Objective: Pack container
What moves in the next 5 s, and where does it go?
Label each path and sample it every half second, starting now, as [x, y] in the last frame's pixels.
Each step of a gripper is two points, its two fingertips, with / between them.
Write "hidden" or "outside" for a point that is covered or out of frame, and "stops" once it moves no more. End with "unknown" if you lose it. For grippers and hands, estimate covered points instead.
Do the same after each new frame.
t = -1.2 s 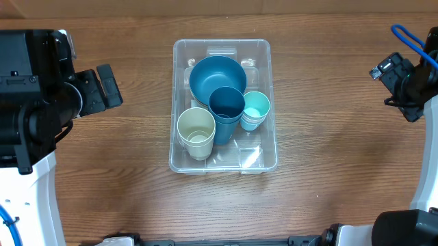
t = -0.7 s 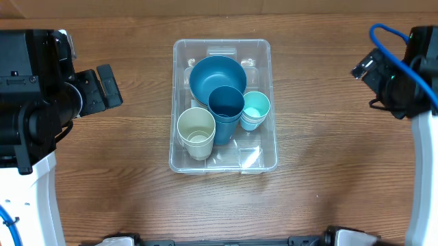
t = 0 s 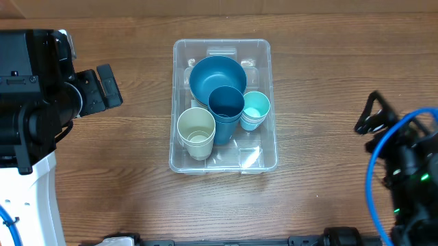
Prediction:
robot's left gripper: [64, 97]/[112, 83] [64, 97]/[112, 83] [64, 97]/[112, 83] [64, 97]/[112, 83] [63, 98]/[112, 84] [58, 78]/[108, 69] [90, 137]/[132, 132] [110, 153]/[147, 151] [116, 158]/[151, 156] stops
robot's right gripper: [371, 97]/[403, 118] [332, 141]/[359, 157] [324, 145]/[350, 159] stops

